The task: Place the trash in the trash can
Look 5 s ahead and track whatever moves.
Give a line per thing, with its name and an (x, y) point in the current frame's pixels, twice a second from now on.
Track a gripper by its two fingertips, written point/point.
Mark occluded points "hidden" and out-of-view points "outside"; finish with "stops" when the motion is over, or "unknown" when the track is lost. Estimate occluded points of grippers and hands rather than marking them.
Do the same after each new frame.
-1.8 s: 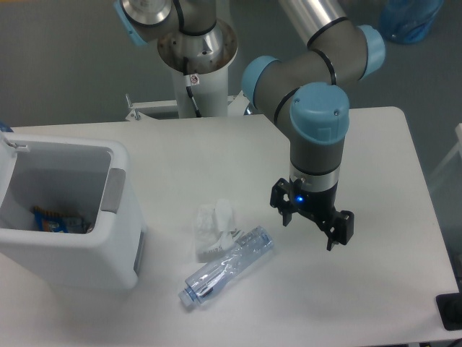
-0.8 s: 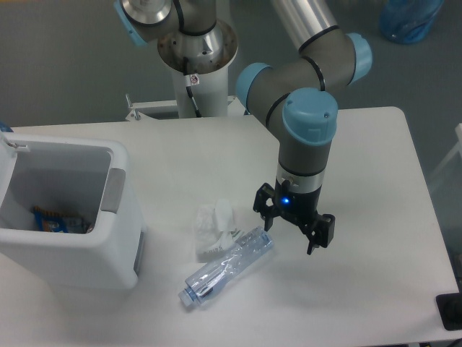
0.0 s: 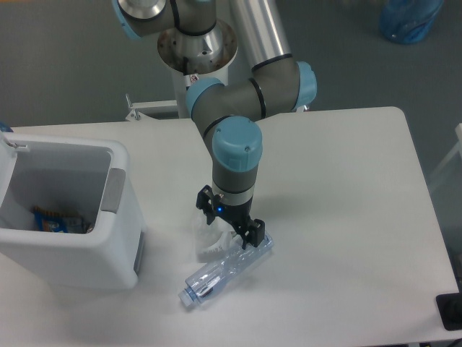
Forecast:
crumpled white wrapper: (216, 231) (216, 231) (216, 231) (215, 233) (210, 233) (207, 232) (185, 234) (156, 237) (100, 201) (48, 171) (59, 192)
gripper: (243, 244)/(211, 222) (243, 230)/(212, 209) (239, 220)/(208, 200) (230, 218)/(213, 208) (224, 217)/(224, 217) (228, 216)/(228, 216) (208, 214)/(208, 214) (185, 218)/(185, 218) (144, 186)/(144, 186) (79, 151)/(78, 150) (65, 158)/(51, 145)

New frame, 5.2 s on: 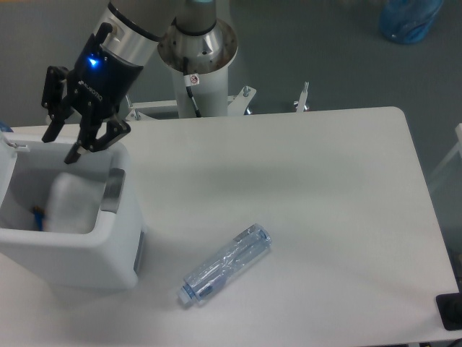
crumpled white wrapper: (72, 205) (79, 221) stops
gripper: (82, 165)/(44, 129) (105, 187)/(62, 151) (222, 264)/(172, 235) (261, 299)/(216, 276) (243, 296)/(206, 271) (218, 295)/(186, 268) (214, 292)/(184, 266) (216, 295)/(187, 269) (214, 294)/(189, 271) (211, 294)/(190, 275) (210, 297)/(190, 279)

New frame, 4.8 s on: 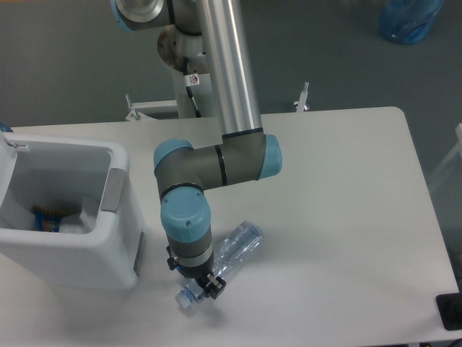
clear plastic bottle: (221, 264) (220, 275) (212, 279) (195, 291) (162, 276) (119, 252) (54, 204) (34, 186) (64, 202) (90, 203) (97, 197)
gripper: (210, 293)/(190, 275) (216, 305)/(195, 287) (203, 303)/(186, 288) (194, 311)/(171, 295) (174, 304)/(146, 283) (130, 271)/(101, 242) (48, 208)/(22, 174) (17, 187)/outside (40, 198)/(18, 157) (76, 208)/(45, 158) (230, 230)/(185, 190)

